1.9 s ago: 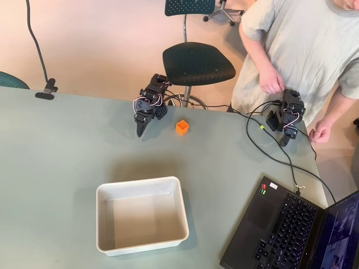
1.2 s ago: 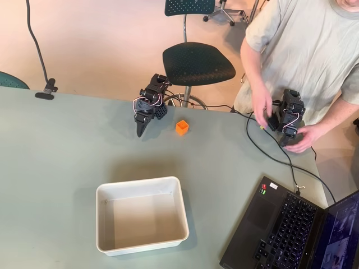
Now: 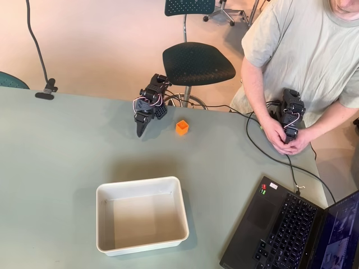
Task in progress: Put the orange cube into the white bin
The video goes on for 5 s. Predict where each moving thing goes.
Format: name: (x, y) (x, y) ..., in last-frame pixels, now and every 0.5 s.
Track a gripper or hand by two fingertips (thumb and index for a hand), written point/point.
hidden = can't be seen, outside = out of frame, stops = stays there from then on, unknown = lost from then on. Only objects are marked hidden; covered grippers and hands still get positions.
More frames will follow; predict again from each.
black robot gripper: (139, 137)/(139, 136) (139, 136)/(138, 134) (137, 124)/(137, 122) (135, 112)/(135, 110) (155, 116)/(154, 114) (175, 119)/(174, 118) (182, 123)/(180, 122) (181, 127)/(180, 125) (187, 125)/(185, 123) (192, 122)/(189, 120) (189, 124)/(185, 120)
hand on the left: (286, 140)/(295, 150) (289, 134)/(297, 141) (300, 126)/(309, 133) (310, 118)/(322, 126) (322, 123)/(330, 129) (334, 127)/(339, 132) (335, 132)/(338, 137) (333, 135)/(335, 140) (339, 132)/(343, 136) (340, 128)/(345, 131) (334, 130)/(338, 133)
hand on the right: (297, 134)/(286, 148) (298, 133)/(288, 146) (308, 125)/(298, 135) (317, 116)/(309, 125) (319, 117)/(310, 123) (321, 118)/(311, 121) (320, 121)/(310, 122) (318, 123)/(308, 124) (322, 123)/(312, 124) (321, 123)/(312, 121) (316, 123)/(306, 121)

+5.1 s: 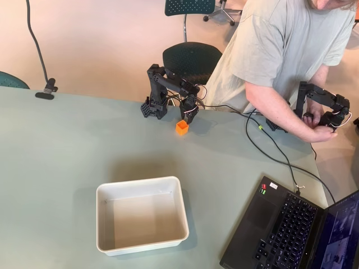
orange cube: (182, 127) (182, 127) (182, 127) (182, 127) (181, 128) (181, 128) (182, 128) (182, 128) (196, 136) (189, 142) (168, 175)
black robot gripper: (188, 125)/(185, 120) (191, 122)/(186, 118) (193, 127)/(182, 118) (191, 129)/(181, 119) (188, 133)/(180, 122) (187, 134)/(179, 124) (187, 133)/(180, 125) (186, 132)/(181, 126) (199, 138)/(194, 132) (188, 141)/(187, 137) (185, 146)/(182, 143)
hand on the left: (333, 131)/(337, 134) (335, 128)/(342, 131) (335, 130)/(343, 133) (332, 134)/(339, 138) (329, 136)/(335, 141) (328, 138)/(334, 142) (330, 138)/(335, 142) (331, 138)/(336, 143) (355, 141)/(358, 147) (358, 140)/(358, 149) (357, 138)/(358, 147)
hand on the right: (315, 123)/(305, 120) (316, 122)/(306, 119) (314, 120)/(305, 118) (312, 123)/(305, 123) (311, 125)/(304, 124) (311, 126)/(304, 125) (313, 128)/(306, 127) (315, 129)/(307, 129) (338, 131)/(330, 133) (352, 134)/(344, 136) (352, 130)/(344, 133)

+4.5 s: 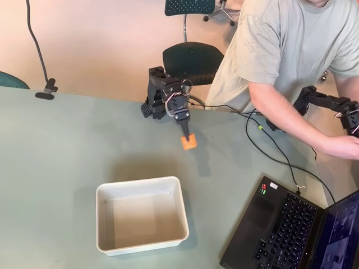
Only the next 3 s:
orange cube: (189, 142) (168, 175) (147, 208) (130, 234) stops
black robot gripper: (188, 141)/(187, 137) (185, 146)/(182, 143) (181, 152)/(176, 149) (179, 149)/(173, 147) (180, 120)/(174, 119) (171, 132)/(169, 132) (153, 138)/(152, 137)
hand on the left: (358, 140)/(358, 149) (357, 138)/(358, 147) (357, 135)/(358, 144) (353, 130)/(356, 139) (333, 121)/(340, 127) (315, 134)/(322, 139) (300, 139)/(307, 146)
hand on the right: (352, 134)/(344, 136) (352, 130)/(344, 133) (351, 126)/(343, 130) (345, 120)/(337, 125) (321, 112)/(313, 117) (310, 122)/(302, 130) (305, 132)/(297, 140)

